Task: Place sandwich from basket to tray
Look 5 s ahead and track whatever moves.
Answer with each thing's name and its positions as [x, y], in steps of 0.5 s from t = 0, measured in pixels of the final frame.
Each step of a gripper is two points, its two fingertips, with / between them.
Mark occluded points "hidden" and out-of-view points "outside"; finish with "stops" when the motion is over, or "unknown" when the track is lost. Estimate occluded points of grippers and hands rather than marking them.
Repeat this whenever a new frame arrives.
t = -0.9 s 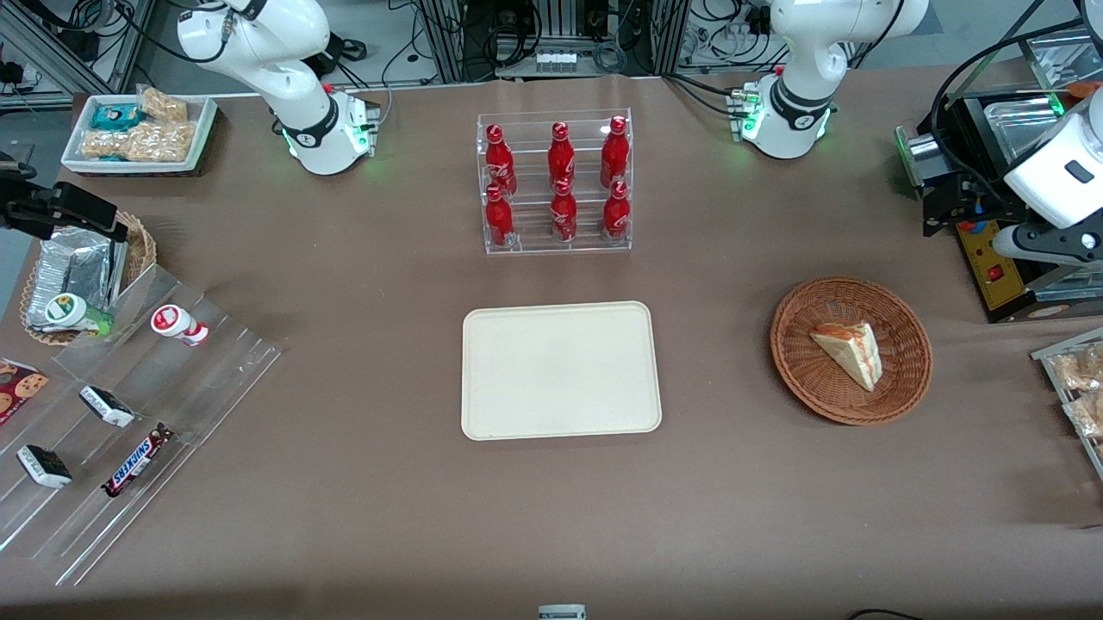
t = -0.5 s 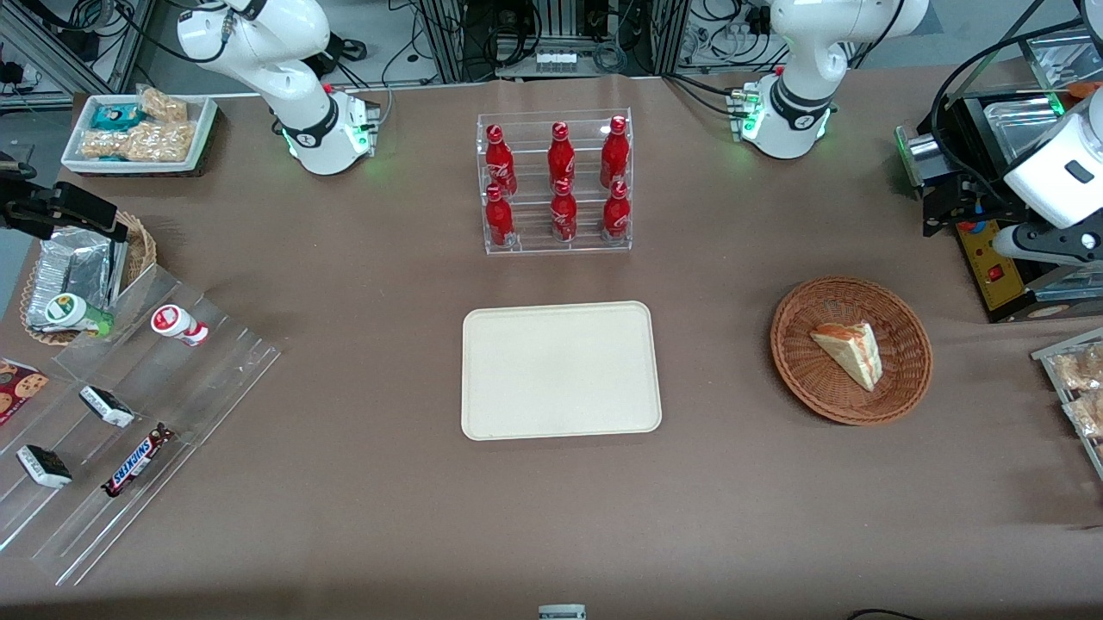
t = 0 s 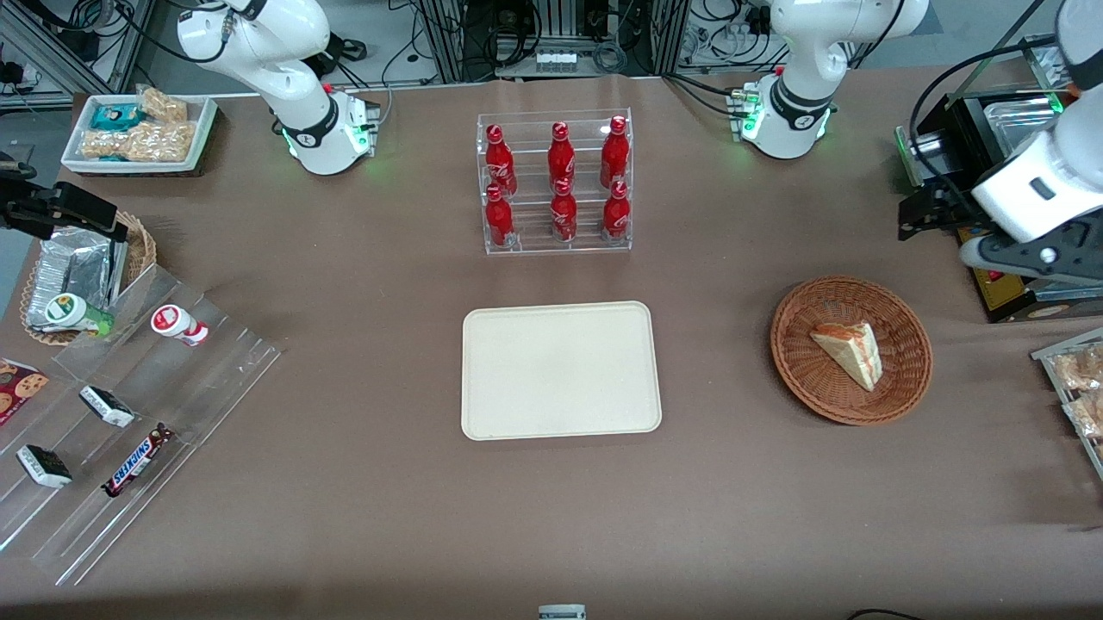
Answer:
triangular sandwich: [850, 353] [850, 353] [850, 353] [850, 353] [850, 353] [850, 353] [850, 353] [850, 353] [850, 353] [837, 356] [781, 362]
gripper: [905, 234]/[977, 245] [787, 272]/[850, 287] [732, 293]/[793, 304] [746, 291]/[808, 299] [844, 303]/[904, 295] [841, 331]/[888, 305] [874, 339]/[903, 303] [864, 344]/[886, 305] [850, 352]/[869, 313] [842, 351]/[851, 335] [762, 350]/[771, 342]

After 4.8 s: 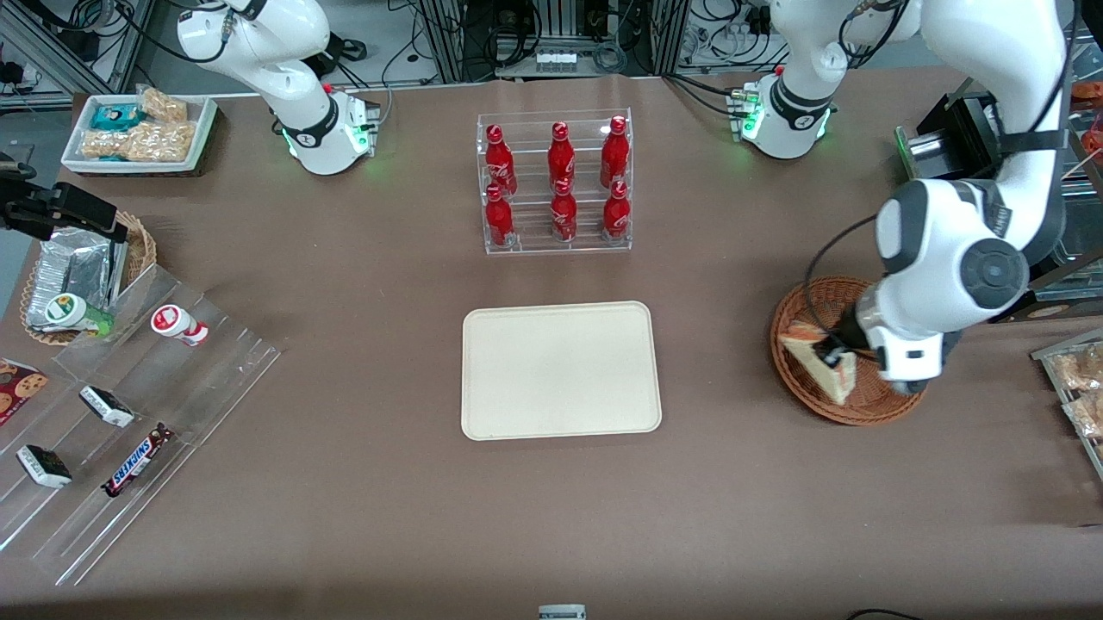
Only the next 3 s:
triangular sandwich: [820, 360] [729, 365] [637, 370] [558, 374] stops
gripper: [819, 349]/[827, 338] [675, 344]/[682, 340] [581, 351]/[588, 350] [556, 349]/[565, 346] [538, 359]/[580, 350] [662, 354]/[717, 344] [840, 315]/[903, 320]

